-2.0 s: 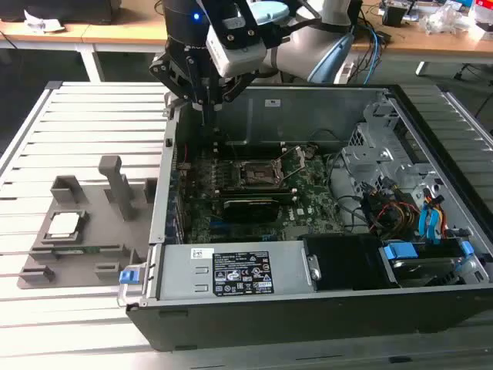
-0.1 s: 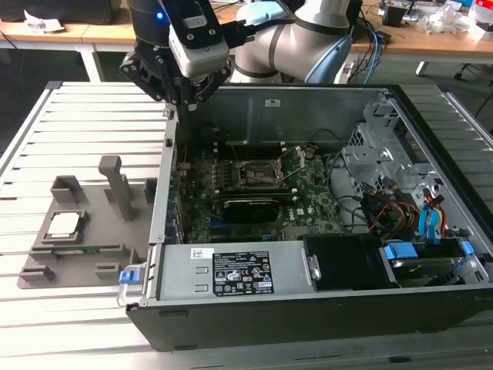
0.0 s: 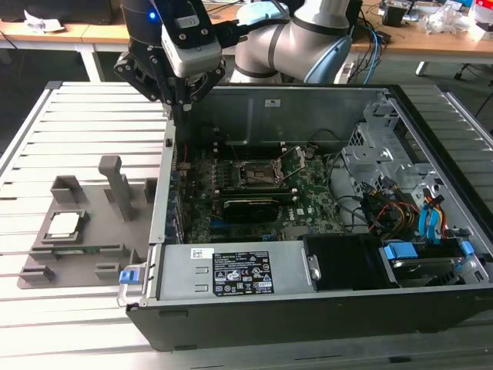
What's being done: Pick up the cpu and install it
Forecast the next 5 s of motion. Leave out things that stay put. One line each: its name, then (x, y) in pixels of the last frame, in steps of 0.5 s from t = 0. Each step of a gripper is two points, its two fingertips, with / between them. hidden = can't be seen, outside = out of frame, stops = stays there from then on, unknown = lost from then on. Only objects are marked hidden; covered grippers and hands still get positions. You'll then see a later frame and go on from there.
gripper: (188, 135)/(187, 135) (179, 136)/(179, 136) (164, 136)/(163, 136) (150, 137)/(150, 137) (138, 137)/(138, 137) (113, 138)/(113, 138) (92, 138)/(92, 138) (69, 139)/(69, 139) (53, 140)/(53, 140) (41, 141)/(41, 141) (30, 142)/(30, 142)

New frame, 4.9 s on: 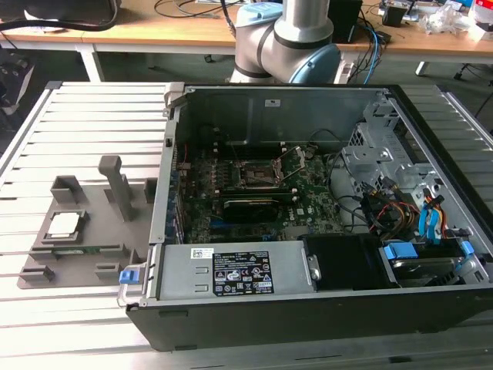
gripper: (30, 143)/(30, 142) (30, 143)/(30, 143) (30, 143)/(29, 143) (30, 143)/(29, 143) (39, 143)/(20, 142) (46, 144)/(8, 144) (45, 148)/(7, 149) (45, 149)/(8, 150) (47, 152)/(10, 153) (49, 155)/(12, 156) (50, 157)/(14, 158)

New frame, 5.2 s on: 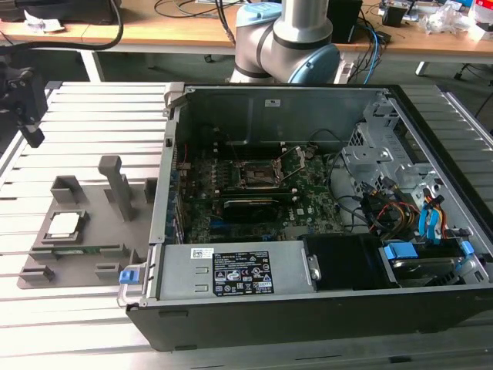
gripper: (51, 158)/(14, 159) (52, 161)/(16, 162) (54, 163)/(18, 164) (55, 166)/(20, 166) (57, 168)/(21, 169) (58, 171)/(23, 171) (60, 174)/(26, 175) (62, 176)/(28, 177) (63, 179)/(30, 180) (65, 181)/(31, 182) (67, 184)/(34, 185)

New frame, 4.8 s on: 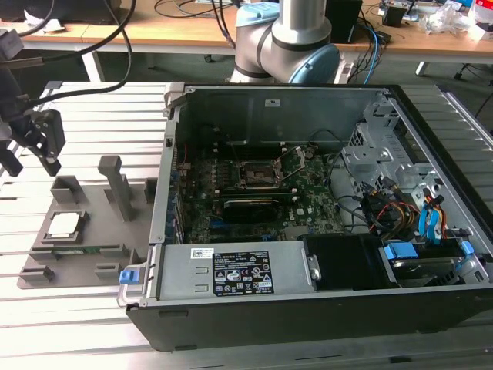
gripper: (66, 183)/(33, 184) (67, 186)/(35, 186) (69, 188)/(36, 189) (70, 190)/(38, 191) (71, 192)/(39, 192) (72, 193)/(40, 194) (73, 195)/(42, 196) (74, 197)/(43, 197) (75, 199)/(44, 200) (77, 201)/(46, 202) (75, 206)/(44, 208)

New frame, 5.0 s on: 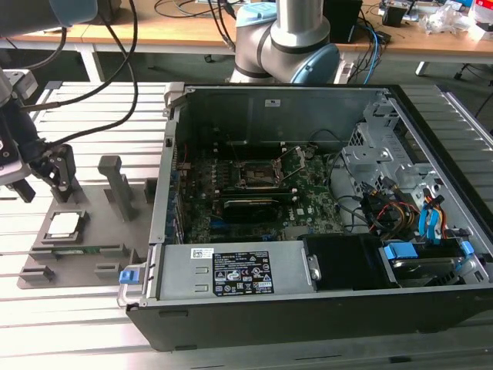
gripper: (75, 206)/(44, 208) (76, 207)/(45, 210) (77, 209)/(46, 211) (78, 210)/(47, 213) (79, 212)/(48, 214) (80, 213)/(49, 215) (80, 214)/(50, 217) (82, 216)/(51, 219) (83, 220)/(53, 222) (83, 223)/(53, 225) (85, 224)/(55, 226)

